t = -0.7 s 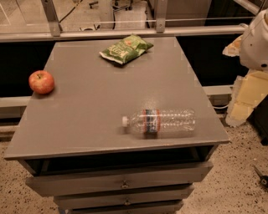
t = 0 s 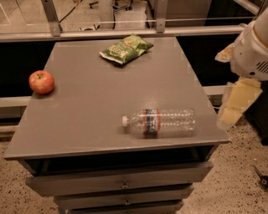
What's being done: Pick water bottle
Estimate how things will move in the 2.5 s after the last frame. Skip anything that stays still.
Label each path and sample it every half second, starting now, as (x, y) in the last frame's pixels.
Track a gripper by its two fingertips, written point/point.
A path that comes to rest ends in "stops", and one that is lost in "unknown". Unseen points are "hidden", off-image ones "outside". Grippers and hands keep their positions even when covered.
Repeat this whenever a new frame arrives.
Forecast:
clear plastic water bottle: (161, 121) (161, 121) (161, 121) (161, 121) (160, 120) (154, 107)
robot gripper: (223, 127)/(216, 59) (201, 133)/(198, 71) (185, 139)/(184, 79) (172, 143)/(172, 89) (164, 134)/(164, 105) (160, 120)/(159, 95)

